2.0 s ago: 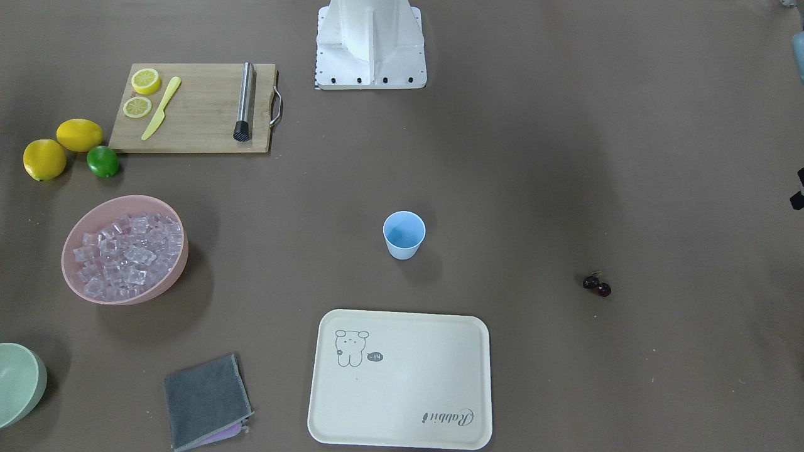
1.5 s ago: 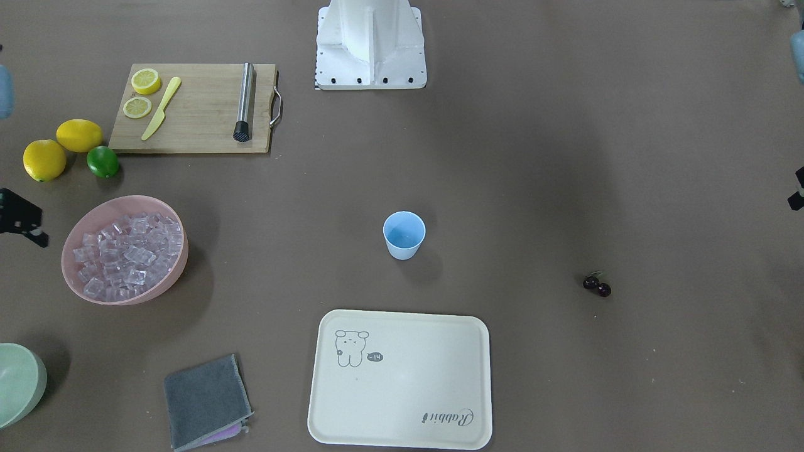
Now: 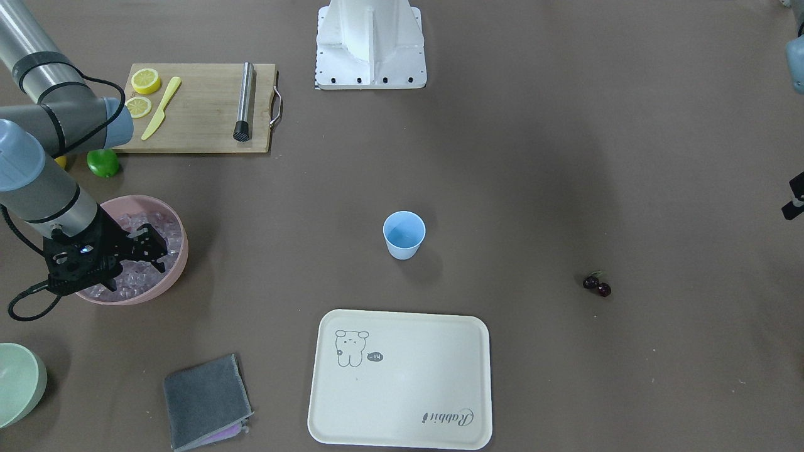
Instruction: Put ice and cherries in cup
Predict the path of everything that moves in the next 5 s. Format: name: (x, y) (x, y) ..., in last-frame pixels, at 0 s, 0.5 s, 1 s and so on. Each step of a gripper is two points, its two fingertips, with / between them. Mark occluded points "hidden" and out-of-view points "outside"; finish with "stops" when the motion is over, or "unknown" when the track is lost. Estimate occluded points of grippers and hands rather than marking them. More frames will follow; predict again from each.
clear ice cube: hidden (138, 255) (138, 255) (138, 255) (138, 255) (138, 255) (138, 255) (138, 254) (137, 254) (204, 235) (280, 214)
robot's right gripper: (162, 269)/(116, 287) (149, 273)/(130, 280) (142, 271)/(137, 273) (143, 266)/(129, 272) (159, 255)/(109, 274) (163, 249)/(114, 268) (156, 243)/(110, 261) (151, 248)/(117, 261) (147, 252)/(131, 259) (152, 242)/(135, 248) (267, 221)/(249, 226)

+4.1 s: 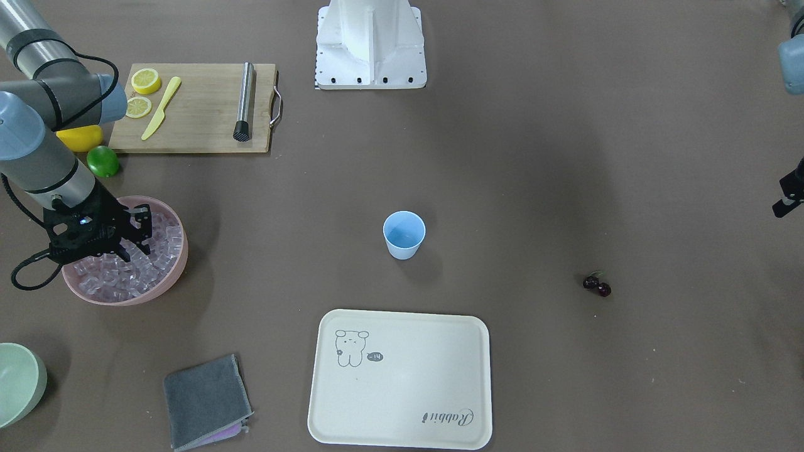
clear ice cube: (137, 254) (213, 233) (289, 212) (337, 210) (379, 211) (404, 212) hidden hidden hidden hidden hidden
robot's right gripper: (147, 252)/(131, 259) (155, 239)/(137, 246) (285, 217)/(268, 222) (389, 206)/(372, 209) (410, 213)/(394, 215) (416, 220)/(399, 222) (417, 236)/(400, 238) (426, 225)/(378, 232) (277, 225)/(225, 242) (155, 236)/(102, 259) (149, 251)/(99, 272)

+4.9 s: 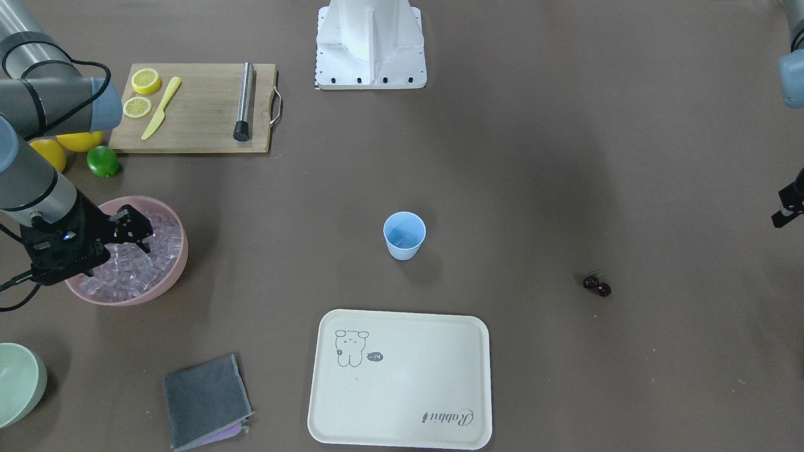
clear ice cube: (143, 265) (144, 265) (144, 266) (155, 263) (207, 253) (321, 240) (401, 233) (405, 238) stops
robot's left gripper: outside/(779, 224) outside/(778, 224) outside/(778, 224) outside/(777, 225) outside/(776, 226) outside/(775, 237) stops
robot's right gripper: (147, 250)/(95, 272) (154, 253)/(109, 272) (156, 258)/(119, 275) (156, 263)/(143, 269) (233, 254)/(220, 259) (382, 244)/(368, 247) (410, 231)/(397, 233) (419, 226)/(393, 229) (335, 259)/(282, 266) (204, 227)/(151, 236) (162, 212)/(111, 217)

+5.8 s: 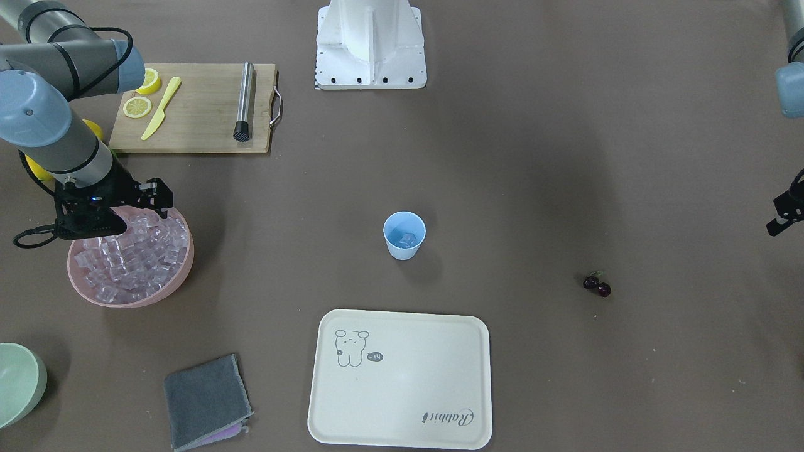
clear ice cube: (139, 231) (139, 231) (139, 231) (139, 231) (139, 231) (137, 233) (136, 232) (136, 230) hidden hidden (396, 213)
robot's left gripper: outside/(773, 232) outside/(773, 230) outside/(773, 229) outside/(772, 228) outside/(772, 223) outside/(772, 223) outside/(771, 223) outside/(771, 222) outside/(771, 223) outside/(768, 224) (793, 245)/(738, 229)
robot's right gripper: (165, 216)/(118, 221) (169, 223)/(122, 228) (166, 228)/(122, 233) (160, 228)/(123, 233) (156, 229)/(124, 232) (149, 232)/(128, 234) (145, 234)/(132, 235) (146, 231)/(132, 233) (204, 223)/(189, 225) (351, 215)/(337, 215) (404, 216)/(390, 215)

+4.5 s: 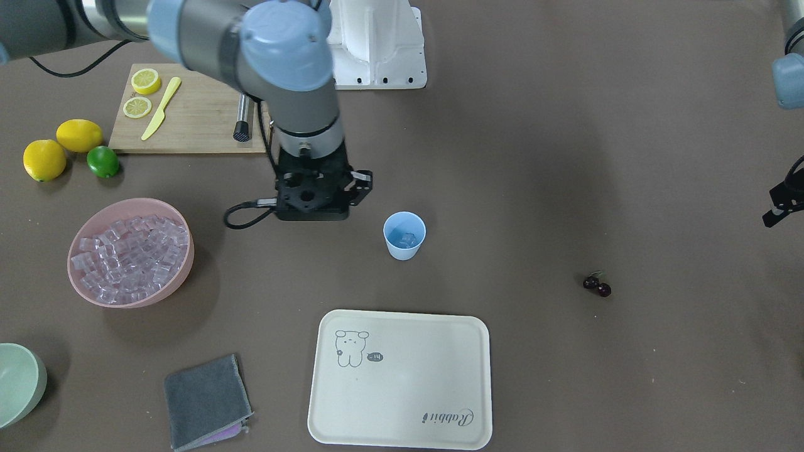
clear ice cube: hidden (396, 213) (400, 221) (401, 227) (399, 232) stops
robot's left gripper: outside/(769, 223) (796, 245)/(741, 228) (780, 244)/(726, 226) (780, 244)/(726, 226) (779, 243)/(725, 225) (753, 253)/(700, 233) (689, 281)/(639, 264) (649, 298)/(602, 283) (635, 297)/(590, 281) (620, 295)/(578, 281) (614, 297)/(581, 286)
robot's right gripper: (343, 215)/(329, 215) (403, 216)/(389, 215) (409, 222)/(396, 222) (407, 229)/(394, 229) (409, 231)/(384, 231) (413, 223)/(363, 224) (247, 227)/(194, 235) (48, 171)/outside outside outside outside

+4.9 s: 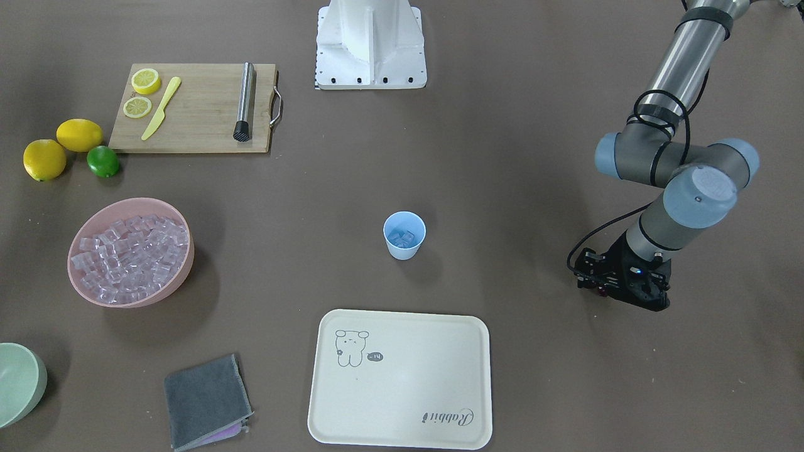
pair of dark cherries: (597, 285) (593, 283) (589, 280) (588, 268) (588, 259) (587, 258) (586, 256) (570, 251) (505, 237) (440, 223) (408, 223)
robot's left gripper: (617, 297)/(580, 285) (599, 293)/(588, 290) (583, 286)/(582, 286) (605, 282)/(580, 276) (619, 269)/(584, 262) (605, 262)/(572, 256) (596, 261)/(578, 257) (579, 256)/(573, 254) (502, 241)/(495, 239) (421, 220)/(414, 218) (405, 218)/(397, 216)

